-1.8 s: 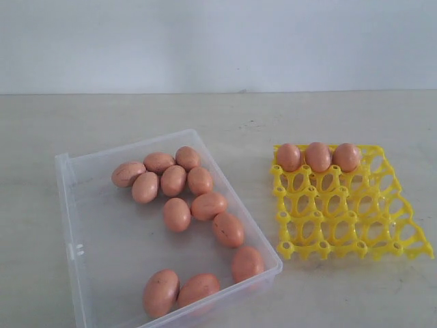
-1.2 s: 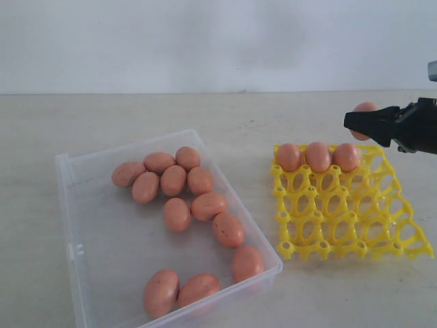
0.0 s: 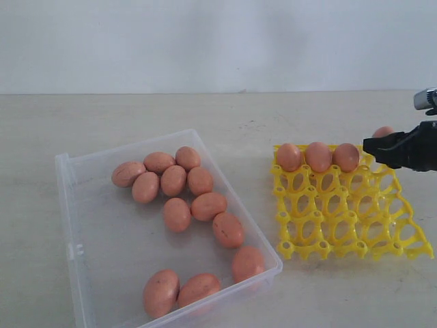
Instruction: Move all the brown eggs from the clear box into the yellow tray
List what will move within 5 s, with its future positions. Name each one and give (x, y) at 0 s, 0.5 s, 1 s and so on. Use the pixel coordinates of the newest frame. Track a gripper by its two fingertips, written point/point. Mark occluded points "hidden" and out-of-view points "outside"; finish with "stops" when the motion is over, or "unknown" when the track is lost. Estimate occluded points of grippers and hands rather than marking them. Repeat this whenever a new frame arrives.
brown egg: (384, 143) (376, 147) (371, 150) (367, 159) (368, 159) (368, 159) (368, 159) (368, 159) (368, 159) hidden (368, 159)
robot's right gripper: (365, 144)/(384, 141) (358, 148)/(375, 144) (352, 152)/(371, 146) (350, 142)/(369, 137) (371, 35)/(371, 35) (203, 62)/(203, 62) (153, 156)/(153, 156) (133, 193)/(163, 166) (144, 153)/(147, 149) (385, 128)/(385, 127) (177, 193)/(205, 176)

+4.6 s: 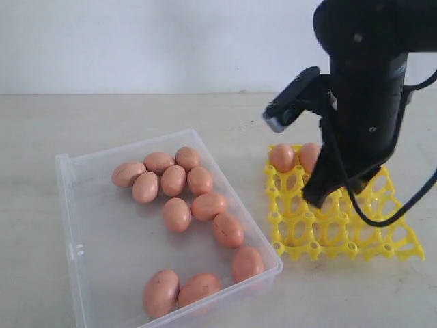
brown egg: (177, 215) (177, 215) (152, 218) (154, 210) (157, 210) (163, 217) (169, 230) (172, 241) (175, 243) hidden hidden
robot's right gripper: (351, 186)/(351, 186) (159, 196)/(188, 179) (153, 226)/(181, 209) (142, 212)/(169, 194) (146, 214)/(162, 188) (156, 224)/(163, 195) (162, 222)/(168, 192) (159, 243)/(165, 213) (163, 261)/(172, 238) (152, 137)/(175, 121) outside

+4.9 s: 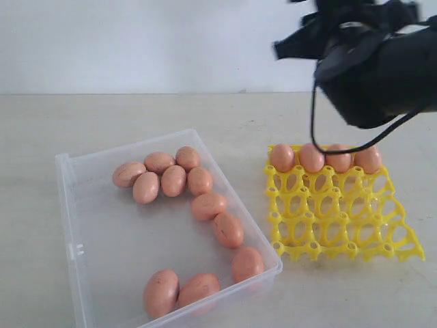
brown egg: hidden hidden hidden hidden (358, 38) hidden hidden (251, 89) (251, 140) (275, 154) (286, 164)
robot's right gripper: (336, 14)/(369, 6) outside outside outside (378, 84)/(390, 63) outside outside (215, 149)/(233, 135) (259, 103)/(276, 104) (268, 154)/(284, 148) (271, 173)/(287, 163)

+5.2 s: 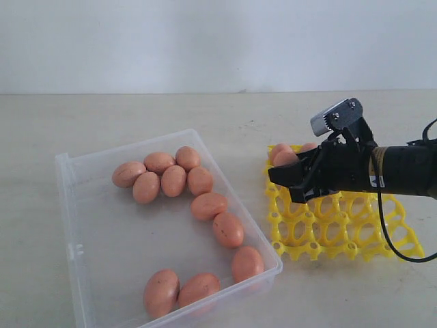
brown egg: (287, 166) (287, 162) (287, 178) stops
brown egg: (209, 206) (209, 206) (209, 206) (209, 206) (209, 206) (209, 206) (209, 206) (210, 207) (211, 208) (191, 177) (159, 131)
robot's right gripper: (271, 173)/(286, 162) (271, 168)/(287, 157) (271, 160)/(292, 149) (282, 44)/(282, 44) (191, 100)/(191, 100) (294, 106)/(294, 106) (183, 230)/(184, 229) (189, 217)/(189, 181) (210, 223)/(206, 192) (164, 207)/(175, 181) (249, 87)/(278, 79)

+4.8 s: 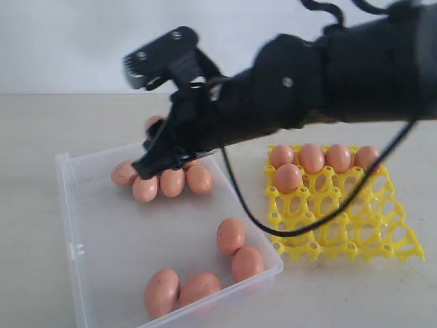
brown egg: (159, 131) hidden hidden (326, 143) (314, 164) (318, 169) (317, 177) stops
robot's right gripper: (155, 149)/(179, 130) (416, 2)/outside (337, 27)/(367, 23) (302, 162)/(325, 158) (299, 169)/(322, 164) (304, 179)/(327, 174) (300, 177)/(328, 169) (299, 149)/(332, 140) (352, 20)/(355, 19) (220, 53)/(221, 53) (283, 132)/(283, 132)

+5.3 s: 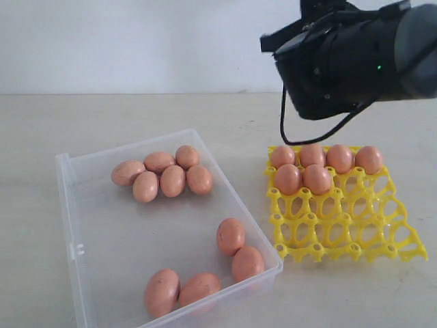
brown egg: (161, 293) (161, 293) (161, 293) (161, 293) (161, 293) (161, 293) (160, 293) (157, 293) (152, 272) (144, 210) (139, 75)
robot's right gripper: (330, 23)/(331, 23) (337, 13)/(338, 13) (339, 210)/(340, 210) (175, 109)/(183, 102) (144, 226)/(165, 203) (131, 262)/(164, 254) (135, 278)/(168, 271) (137, 295)/(170, 289) (137, 299)/(167, 290) (114, 216)/(145, 207) (148, 58)/(182, 53)

